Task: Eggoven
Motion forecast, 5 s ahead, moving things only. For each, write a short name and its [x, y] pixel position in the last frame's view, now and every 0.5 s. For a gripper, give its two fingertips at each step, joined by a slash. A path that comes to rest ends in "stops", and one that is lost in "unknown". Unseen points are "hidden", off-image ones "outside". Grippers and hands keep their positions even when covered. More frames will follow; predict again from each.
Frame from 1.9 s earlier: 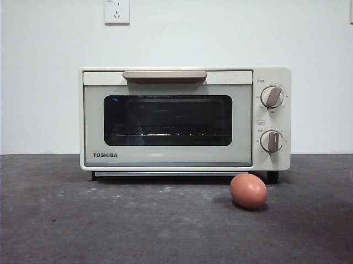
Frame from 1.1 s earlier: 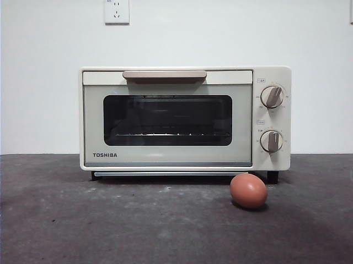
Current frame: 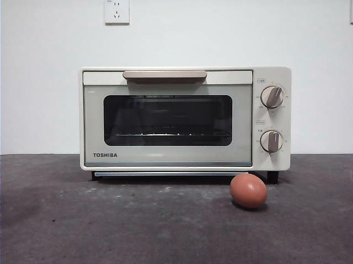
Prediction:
brown egg: [249, 191] [249, 191] [249, 191] [250, 191] [252, 191] [276, 102] [314, 17] [328, 2] [332, 0] [332, 0] [326, 2]
oven door with glass window: [168, 118] [168, 118] [168, 118] [168, 118] [168, 118] [168, 118] [168, 118] [168, 118] [168, 118] [166, 121] [164, 149]
left gripper: outside outside outside outside outside [26, 7]/[30, 3] [109, 23]/[113, 21] [141, 57]/[145, 55] [155, 71]/[158, 69] [170, 84]/[174, 82] [182, 92]/[187, 89]
right gripper: outside [283, 77]/[321, 99] [228, 170]/[268, 172] [230, 192]/[267, 191] [231, 199]/[266, 195] [252, 107]/[290, 107] [286, 19]/[331, 28] outside outside outside outside

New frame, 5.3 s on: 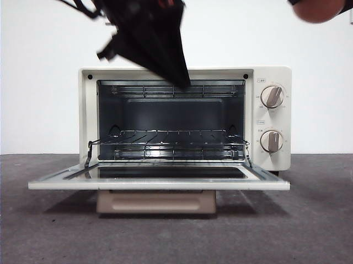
brown egg: [318, 3] [236, 75] [211, 117] [213, 129] [213, 129] [213, 129] [213, 129] [213, 129] [213, 129] [213, 124] [211, 120]
oven door with glass window: [162, 180] [163, 179] [163, 179] [163, 179] [163, 179] [163, 179] [163, 179] [163, 179] [163, 179] [164, 160] [167, 128]
left gripper: [184, 89]/[189, 86] [78, 12]/[82, 9] [10, 41]/[16, 35] [8, 43]/[15, 37] [8, 43]/[15, 37] [9, 44]/[16, 38] [10, 48]/[17, 42] [22, 134]/[27, 129] [52, 190]/[55, 185] [69, 180]/[73, 175] [82, 135]/[85, 132]
right gripper: [291, 3]/[338, 13] [215, 76]/[249, 83] [194, 119]/[223, 122] [196, 131]/[225, 131] [194, 135]/[224, 138] [199, 117]/[229, 123] [209, 90]/[238, 98] [290, 11]/[293, 13] outside outside outside

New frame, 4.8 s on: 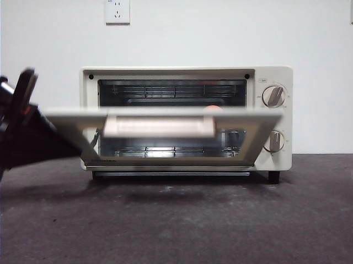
brown egg: [213, 118] [210, 123] stops
oven door with glass window: [165, 136] [168, 118] stops
left gripper: [78, 155]/[82, 151] [87, 111]/[88, 108] [88, 92]/[89, 89] [57, 60]/[59, 56] [19, 27]/[22, 21] [10, 22]/[14, 16] [9, 21]/[13, 15] outside outside outside outside
right gripper: outside outside outside outside [294, 21]/[299, 28] [298, 16]/[302, 23] [300, 12]/[304, 18] stops

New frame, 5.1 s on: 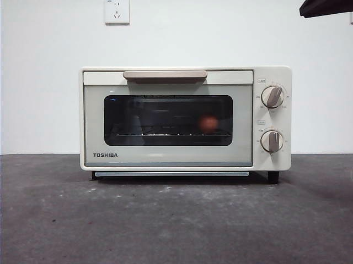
right gripper: [299, 11]/[304, 18] [300, 11]/[305, 18] [318, 8]/[322, 15] outside outside outside outside outside outside outside outside

